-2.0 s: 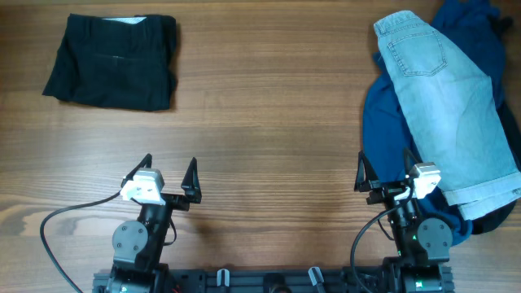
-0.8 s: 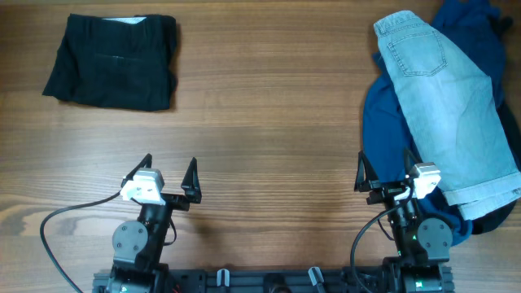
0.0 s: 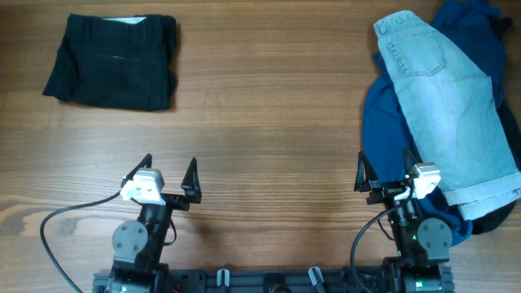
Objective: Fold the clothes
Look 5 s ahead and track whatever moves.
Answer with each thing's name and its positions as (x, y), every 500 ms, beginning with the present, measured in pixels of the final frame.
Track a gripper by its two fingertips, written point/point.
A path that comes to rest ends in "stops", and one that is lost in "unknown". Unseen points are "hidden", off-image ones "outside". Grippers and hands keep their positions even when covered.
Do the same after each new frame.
robot's left gripper: (152, 155)/(193, 159) (152, 155)/(193, 159) (152, 155)/(193, 159) (152, 155)/(193, 159) (152, 155)/(193, 159) (162, 147)/(202, 154) (178, 106)/(218, 109) (181, 107)/(220, 111) (186, 100)/(223, 104) (190, 109)/(226, 111) (186, 109)/(223, 110)
robot's right gripper: (362, 152)/(402, 147) (362, 152)/(402, 147) (362, 152)/(402, 147) (362, 152)/(402, 147) (362, 152)/(402, 147) (363, 152)/(403, 147) (377, 124)/(426, 115) (358, 37)/(403, 33) (392, 32)/(437, 36) (379, 60)/(416, 62) (409, 75)/(423, 75)

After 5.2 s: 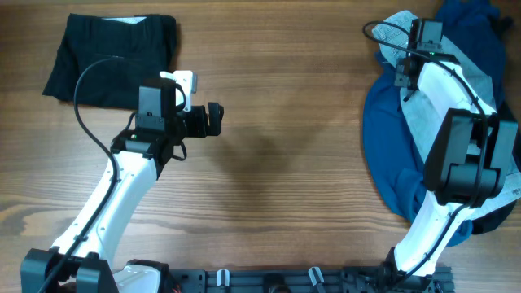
light blue denim shorts: (450, 114) (424, 99) (358, 113) (337, 119) (331, 125) (308, 134) (292, 131) (276, 128) (273, 127) (266, 125) (267, 131)
robot's left gripper: (185, 109)/(222, 110) (188, 100)/(224, 102) (228, 108)/(259, 132) (221, 87)/(254, 110) (232, 77)/(232, 77) (229, 65)/(229, 65) (205, 58)/(206, 58) (182, 52)/(183, 52) (180, 50)/(181, 50) (178, 51)/(179, 52) (169, 102)/(170, 102)
robot's right gripper: (418, 76)/(420, 76) (398, 45)/(399, 45) (316, 74)/(317, 74) (307, 81)/(308, 80) (300, 88)/(302, 88) (297, 98)/(331, 86) (280, 139)/(312, 124) (266, 175)/(294, 162) (257, 179)/(279, 164) (312, 143)/(312, 143) (373, 150)/(373, 150)

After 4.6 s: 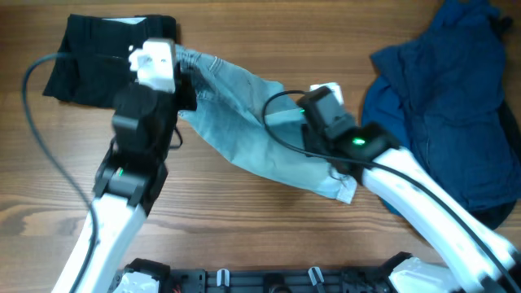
light blue denim shorts: (265, 125) (267, 133) (269, 142) (270, 129) (270, 118) (270, 109) (271, 108) (272, 107) (273, 106) (276, 105) (278, 104)
robot's left gripper: (175, 54)/(176, 54) (165, 107)/(166, 107) (208, 66)/(209, 66) (181, 56)/(222, 52) (171, 88)/(213, 84) (173, 92)/(214, 88) (168, 92)/(207, 87) (138, 97)/(178, 87) (130, 98)/(170, 87) (132, 101)/(169, 91) (135, 125)/(171, 117)
robot's right gripper: (321, 128)/(321, 128) (376, 149)/(377, 149) (322, 80)/(322, 80) (320, 29)/(355, 27) (323, 47)/(359, 48) (318, 67)/(319, 67) (365, 35)/(397, 47) (310, 62)/(348, 63) (342, 80)/(343, 80) (379, 90)/(385, 93) (363, 91)/(401, 102)

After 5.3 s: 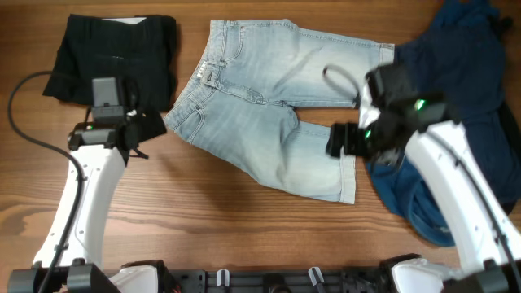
light blue denim shorts: (278, 104) (278, 104) (278, 104) (273, 100) (266, 93) (260, 87) (261, 83) (262, 81) (263, 82) stops
robot's left gripper: (122, 131)/(157, 119) (150, 128)/(179, 122) (162, 116)/(185, 113) (177, 119)/(177, 119) (145, 120)/(145, 119) (147, 79)/(147, 79) (142, 51)/(175, 39) (165, 85)/(200, 77) (161, 91)/(197, 84) (161, 92)/(192, 87) (173, 88)/(179, 87)
robot's right gripper: (328, 150)/(366, 155) (324, 193)/(356, 201) (324, 197)/(347, 204) (331, 197)/(332, 198) (357, 177)/(358, 178) (350, 86)/(351, 87) (346, 49)/(376, 60) (338, 81)/(373, 87) (343, 78)/(356, 79) (350, 106)/(374, 115) (345, 111)/(368, 120)

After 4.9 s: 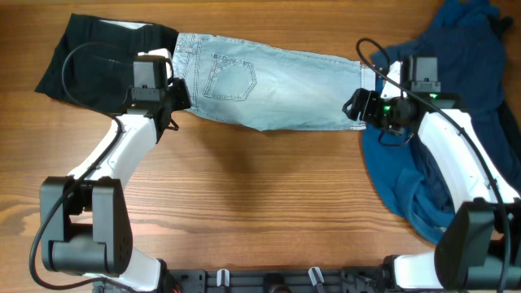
light blue denim shorts: (264, 85) (264, 85) (265, 85) (265, 85) (264, 85) (274, 90) (259, 92) (247, 93) (246, 95) (244, 96) (251, 97)
robot's left gripper: (172, 88)/(180, 87) (174, 88)/(179, 87) (173, 88)/(177, 87) (173, 88)/(177, 87) (186, 81)/(186, 81) (193, 90)/(193, 90) (216, 96)/(216, 96) (194, 89)/(194, 89) (190, 85)/(190, 85) (168, 97)/(196, 93) (185, 99)/(213, 99)
robot's right gripper: (345, 108)/(373, 119) (353, 139)/(360, 140) (356, 99)/(374, 109) (346, 100)/(362, 111) (340, 105)/(349, 109) (362, 106)/(363, 106) (293, 77)/(294, 77) (251, 73)/(252, 73) (211, 86)/(237, 78) (291, 84)/(322, 85) (291, 86)/(321, 87)

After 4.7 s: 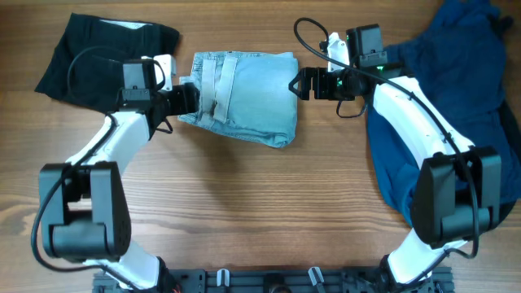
light blue denim shorts: (243, 97) (256, 97) (269, 98) (271, 98) (271, 98) (275, 94) (281, 89) (236, 64) (150, 21) (114, 7) (72, 8)
robot's left gripper: (171, 95)/(200, 93) (196, 97)/(218, 98) (223, 101)/(224, 101) (203, 98)/(223, 90) (219, 117)/(254, 113) (215, 124)/(249, 112) (245, 106)/(246, 106) (194, 65)/(196, 64) (115, 30)/(117, 28) outside outside
robot's right gripper: (291, 87)/(321, 87) (291, 86)/(321, 87) (291, 86)/(321, 87) (295, 84)/(327, 87) (324, 77)/(355, 87) (324, 77)/(355, 87) (324, 79)/(355, 89) (324, 81)/(356, 91) (324, 87)/(356, 97) stops

